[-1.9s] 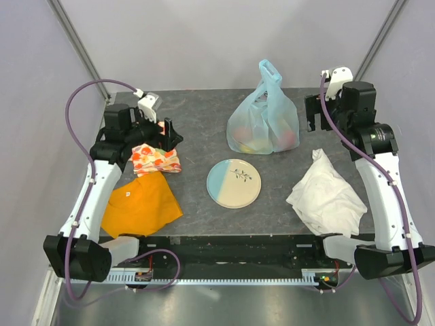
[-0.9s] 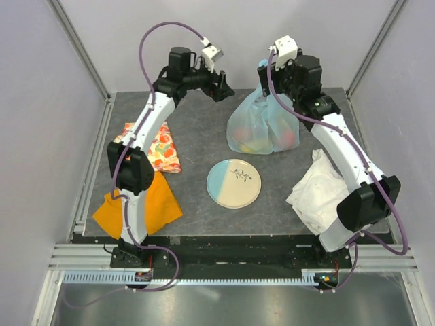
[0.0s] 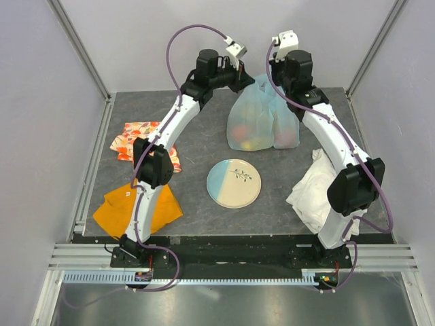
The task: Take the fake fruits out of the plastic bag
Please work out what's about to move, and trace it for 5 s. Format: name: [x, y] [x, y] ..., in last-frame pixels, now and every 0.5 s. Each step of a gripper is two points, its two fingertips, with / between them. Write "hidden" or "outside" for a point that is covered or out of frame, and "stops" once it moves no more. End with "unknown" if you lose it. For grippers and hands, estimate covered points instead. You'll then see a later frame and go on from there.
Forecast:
light blue plastic bag: [263, 115] [227, 77] [226, 126] [227, 128] [227, 129] [226, 129] [215, 126] [215, 139] [217, 141] [216, 139] [221, 138]
curved yellow banana bunch: [252, 143] [217, 110] [223, 125] [222, 123] hidden [222, 123] [215, 121] [212, 141] [214, 141] [209, 141] [214, 140]
red-orange tomato: [286, 137] [243, 111] [230, 130] [230, 129] [230, 130] [230, 128] hidden [229, 143] [229, 145] hidden hidden
dark red fruit: [240, 132] [195, 104] hidden hidden hidden hidden hidden [182, 154] [184, 156] hidden hidden
robot's left gripper: [253, 80]/[253, 80] [184, 44]/[184, 44] [186, 136]/[193, 137] [203, 128]/[209, 140] [218, 133]/[223, 145] [219, 142]/[219, 142] [177, 129]/[177, 129] [170, 154]/[170, 154] [172, 156]/[172, 156] [177, 151]/[177, 151] [179, 148]/[179, 148]
robot's right gripper: [277, 66]/[277, 66] [278, 31]/[278, 31] [268, 129]/[281, 122] [253, 99]/[264, 87] [246, 114]/[256, 106] [246, 115]/[256, 107] [210, 120]/[214, 113] [250, 159]/[253, 154] [228, 131]/[233, 123] [224, 140]/[229, 132] [215, 137]/[224, 129]

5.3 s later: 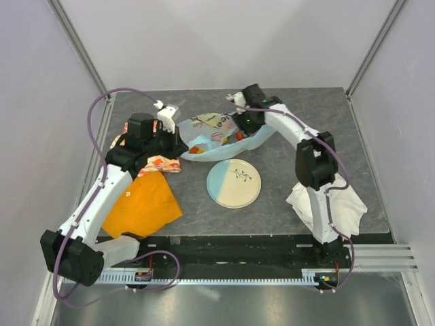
light blue plastic bag: [225, 138] [270, 129] [264, 134] [262, 133] [264, 134] [265, 136] [267, 139] [269, 141] [267, 141] [265, 141] [266, 138]
curved yellow banana bunch: [221, 139] [261, 141] [263, 139] [263, 139] [261, 140] [259, 143] [259, 145] [262, 145] [263, 145] stops
yellow banana: [212, 121] [283, 123] hidden hidden hidden hidden hidden hidden hidden hidden hidden
red-orange tomato: [240, 136] [293, 126] hidden hidden hidden hidden hidden [291, 141] stops
dark red fruit: [194, 150] hidden [238, 138] [234, 139] [233, 138] [234, 138] [235, 140] [236, 142] hidden hidden hidden
robot's left gripper: [188, 147]/[188, 147] [225, 112]/[225, 112] [224, 144]/[224, 144] [219, 151]/[219, 151] [219, 152]/[219, 152] [223, 146]/[223, 146] [225, 145]/[225, 145] [225, 146]/[225, 146] [226, 147]/[226, 147] [226, 148]/[226, 148] [228, 139]/[228, 139]
robot's right gripper: [245, 137]/[254, 131] [301, 130]/[314, 125] [275, 151]/[284, 145] [272, 134]/[277, 130] [276, 127]/[276, 127] [273, 155]/[273, 155] [277, 139]/[277, 139] [269, 142]/[270, 140] [272, 147]/[271, 141] [273, 150]/[269, 144] [270, 141]/[269, 139]

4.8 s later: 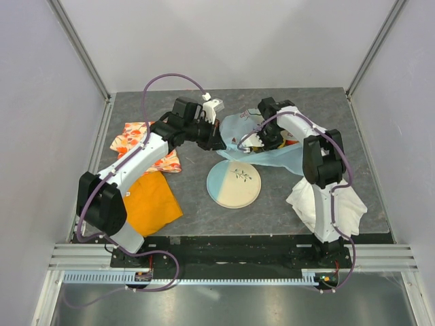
light blue plastic bag: [265, 141] [267, 132] [269, 130] [270, 134] [270, 133] [270, 134] [271, 137] [267, 131] [264, 126] [263, 123] [263, 122]
curved yellow banana bunch: [266, 145] [267, 142] [248, 140] [233, 169] [240, 189] stops
red-orange tomato: [290, 141] [289, 137] [289, 137] [288, 137] [290, 137] [290, 137] hidden hidden [288, 130] stops
yellow mango: hidden [252, 132] [261, 140] [258, 143] hidden [261, 141] [260, 142] [261, 141] [262, 139] [258, 141] [254, 143]
dark red fruit: hidden [253, 123] hidden [256, 131] [257, 128] [257, 129] [257, 133] hidden hidden hidden [259, 126]
robot's left gripper: [226, 147]/[226, 147] [233, 116]/[233, 116] [203, 92]/[220, 97] [155, 95]/[176, 103] [160, 107]/[179, 114] [162, 111]/[180, 118] [171, 105]/[188, 110] [177, 105]/[193, 110] [187, 115]/[201, 120] [195, 122]/[208, 126] [199, 123]/[211, 128]
robot's right gripper: [272, 149]/[272, 148] [265, 137]/[265, 135] [235, 131]/[236, 130] [209, 175]/[211, 175] [224, 194]/[226, 194] [217, 197]/[230, 189] [231, 157]/[236, 149] [279, 150]/[284, 145] [272, 130]/[280, 123] [275, 124]/[286, 114] [283, 124]/[292, 116]

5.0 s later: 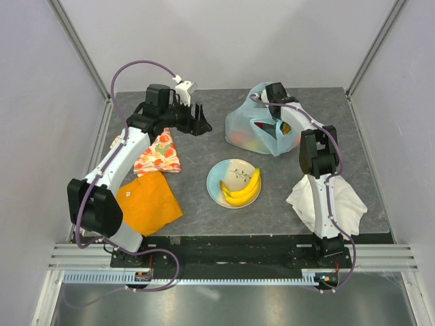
light blue plastic bag: [262, 122] [266, 124] [270, 122] [260, 128] [263, 133] [264, 132] [264, 132] [264, 132] [267, 131] [262, 134] [271, 142]
yellow banana: [283, 126] [281, 109] [279, 121] [243, 158] [217, 145] [197, 174] [210, 168] [221, 170] [225, 168] stops
red-orange tomato: [287, 129] hidden [283, 134] hidden [273, 153] hidden hidden hidden hidden [276, 156] [275, 157]
yellow mango: [254, 144] [260, 138] [259, 140] hidden [252, 149] hidden hidden hidden hidden [252, 149] [254, 150]
robot's left gripper: [199, 123]/[211, 128] [199, 122]/[212, 127] [202, 112]/[214, 117] [201, 111]/[214, 118] [190, 108]/[204, 116] [168, 104]/[185, 109] [166, 108]/[183, 113] [170, 109]/[186, 114] [174, 111]/[189, 115] [207, 117]/[218, 124] [249, 129]/[255, 145]
robot's right gripper: [282, 125]/[292, 116] [288, 115]/[295, 110] [301, 131]/[308, 126] [263, 152]/[264, 141] [241, 138]/[243, 129] [212, 174]/[213, 167] [231, 163]/[232, 155] [238, 163]/[239, 155] [240, 157]/[244, 138] [271, 134]/[281, 122] [283, 172]/[296, 160]

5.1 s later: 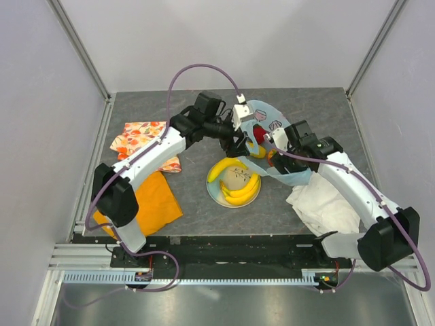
light blue plastic bag: [273, 143] [269, 142] [265, 146] [269, 138] [269, 140] [266, 137] [268, 140] [269, 143] [266, 142] stops
red-orange tomato: [275, 158] hidden [269, 158] [265, 130] [256, 143] [235, 173] stops
yellow mango: [255, 150] [254, 149] [256, 148] [254, 143] hidden hidden hidden [256, 142] [255, 143] [253, 143] [261, 140]
dark red fruit: [259, 133] [260, 136] hidden hidden [257, 124] [259, 128] [258, 129] [258, 132] hidden hidden hidden
robot's left gripper: [244, 137]/[250, 153] [238, 154]/[238, 154] [237, 150]/[237, 150] [239, 142]/[239, 142] [231, 128]/[238, 138] [199, 108]/[212, 116] [199, 114]/[213, 124] [215, 114]/[225, 127] [214, 118]/[224, 130] [214, 120]/[224, 131] [213, 115]/[223, 127]
robot's right gripper: [285, 178]/[297, 167] [273, 165]/[286, 154] [270, 167]/[282, 156] [278, 141]/[283, 136] [267, 154]/[270, 148] [244, 176]/[243, 170] [250, 144]/[252, 137] [258, 141]/[265, 131] [254, 139]/[259, 132] [249, 146]/[252, 137] [262, 138]/[265, 130]

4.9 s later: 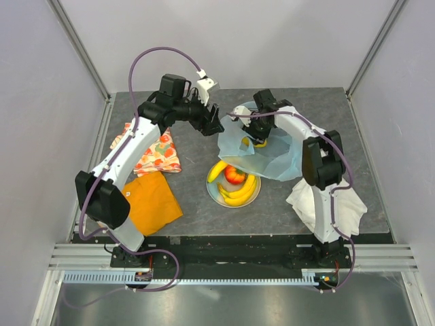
yellow mango: [255, 142] [280, 134] [236, 169] [217, 181] [221, 181] [229, 186] stops
robot's left gripper: [213, 118]/[224, 129] [205, 110]/[218, 121] [169, 116]/[187, 125] [158, 122]/[176, 130] [162, 129]/[178, 138] [162, 129]/[178, 138] [162, 131]/[178, 139] [163, 129]/[179, 137] [175, 123]/[188, 130] [180, 124]/[192, 130] [181, 123]/[193, 129]
robot's right gripper: [255, 143]/[258, 135] [284, 136]/[290, 128] [247, 173]/[250, 162] [224, 181]/[225, 171] [229, 185]/[230, 176] [235, 191]/[236, 184] [237, 189]/[238, 182] [248, 156]/[252, 146] [261, 139]/[267, 133] [251, 130]/[262, 121] [255, 128]/[265, 120]

